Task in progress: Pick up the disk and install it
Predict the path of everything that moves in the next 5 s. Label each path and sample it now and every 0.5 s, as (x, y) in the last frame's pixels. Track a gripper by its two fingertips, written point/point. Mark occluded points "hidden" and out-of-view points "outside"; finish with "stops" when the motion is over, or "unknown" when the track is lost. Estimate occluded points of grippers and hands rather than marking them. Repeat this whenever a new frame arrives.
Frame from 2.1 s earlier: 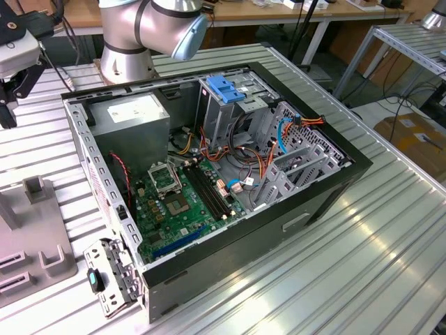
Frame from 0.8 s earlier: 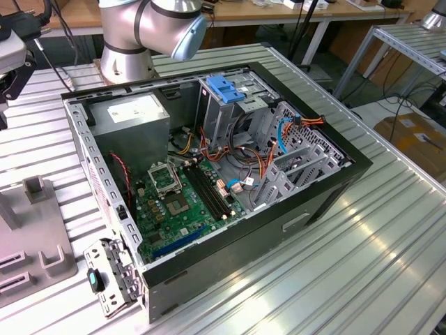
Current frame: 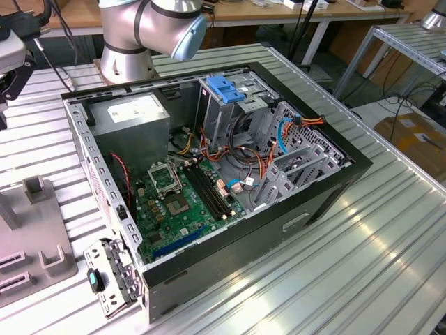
gripper: (2, 130)/(1, 130) outside outside outside outside outside outside outside stops

